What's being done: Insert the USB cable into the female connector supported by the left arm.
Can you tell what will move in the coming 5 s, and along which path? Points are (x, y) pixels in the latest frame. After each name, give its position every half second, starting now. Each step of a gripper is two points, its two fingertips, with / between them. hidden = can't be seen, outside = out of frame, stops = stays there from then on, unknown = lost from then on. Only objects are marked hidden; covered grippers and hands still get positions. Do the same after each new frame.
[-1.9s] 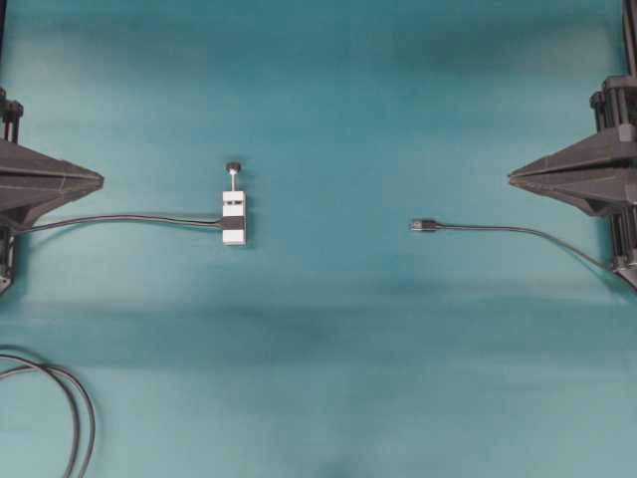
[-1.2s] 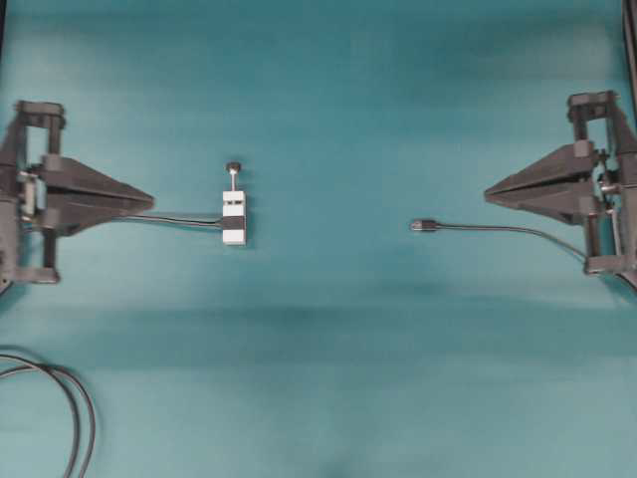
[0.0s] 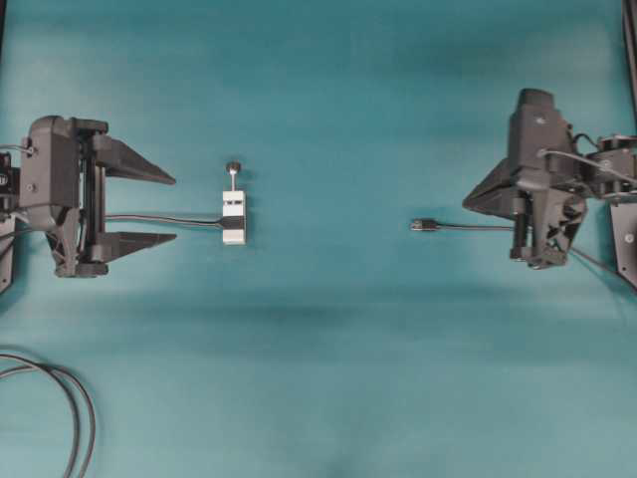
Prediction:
robot's left gripper: (172, 175)/(173, 239) (171, 183)/(172, 233) (169, 186)/(170, 235) (167, 189)/(168, 237) (163, 192)/(165, 239) (162, 193)/(164, 239) (161, 194)/(163, 240) stops
robot's right gripper: (461, 206)/(462, 201) (448, 233)/(451, 188) (430, 238)/(433, 196) (436, 235)/(439, 193) (432, 239)/(435, 198) (431, 234)/(434, 203) (426, 240)/(428, 208) (428, 243)/(430, 215) (433, 240)/(434, 218) (442, 238)/(442, 221) (427, 229)/(427, 212)

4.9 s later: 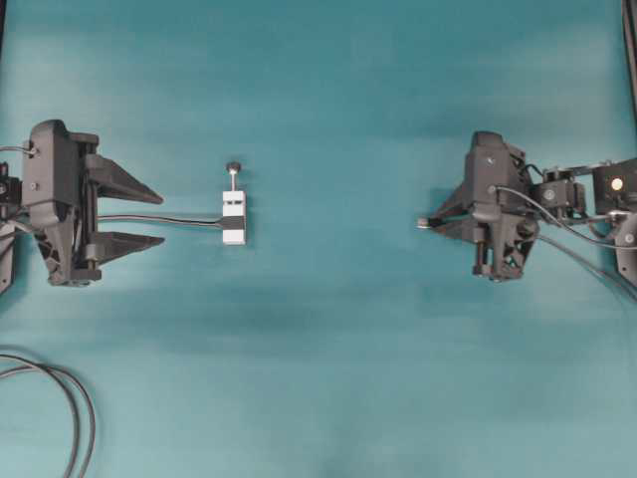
black USB cable plug: (431, 223) (403, 209) (366, 218) (332, 219) (298, 219) (271, 220) hidden hidden hidden hidden hidden
robot's left gripper: (158, 195)/(160, 241) (167, 211)/(168, 256) (177, 209)/(179, 252) (200, 198)/(203, 239) (207, 193)/(211, 233) (212, 192)/(216, 232) (215, 191)/(220, 232) stops
robot's right gripper: (432, 231)/(432, 214) (401, 219)/(402, 202) (370, 228)/(371, 210) (303, 234)/(305, 216) (279, 230)/(281, 212) (266, 231)/(267, 213) (259, 232)/(260, 215) (257, 234)/(257, 216) (253, 234)/(252, 217) stops

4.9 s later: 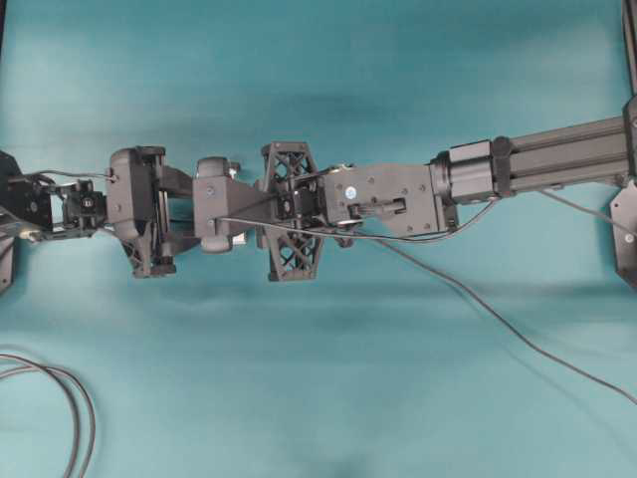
white clamp with female USB connector: (234, 214) (234, 214) (234, 214) (234, 214) (233, 214) (233, 214) (233, 217) (236, 229) stops
robot's left gripper: (218, 192)/(222, 233) (218, 192)/(222, 232) (220, 192)/(224, 233) (221, 195)/(224, 236) (223, 201)/(226, 242) (224, 201)/(226, 242) (223, 203)/(225, 244) (206, 211)/(207, 253) (186, 198)/(188, 241) (164, 180)/(167, 229) (122, 179)/(120, 235)
robot's right gripper: (250, 232)/(249, 214) (247, 234)/(246, 216) (243, 236)/(242, 218) (238, 235)/(237, 217) (233, 234)/(231, 217) (232, 234)/(230, 216) (232, 242)/(230, 219) (259, 251)/(255, 198) (324, 247)/(323, 192) (347, 243)/(347, 186) (391, 242)/(389, 183)

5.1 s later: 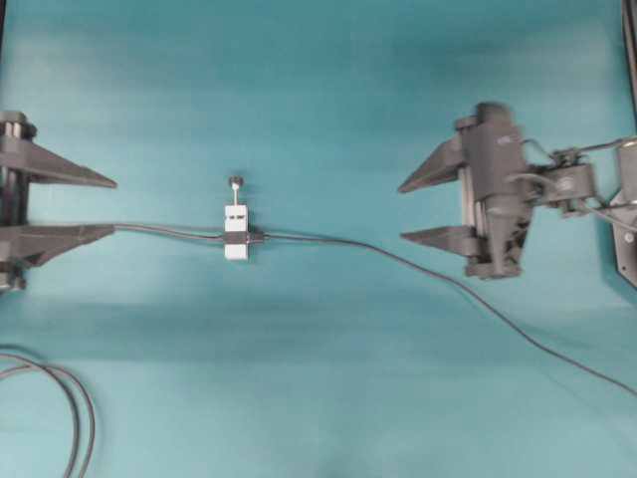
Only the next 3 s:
robot's left gripper: (112, 177)/(109, 235) (91, 162)/(89, 223) (80, 159)/(78, 221) (104, 172)/(103, 229) (104, 173)/(103, 230) (109, 181)/(108, 236) (113, 203)/(110, 255)
robot's right gripper: (402, 243)/(399, 184) (471, 239)/(466, 177) (565, 226)/(558, 156) (537, 233)/(532, 171) stops

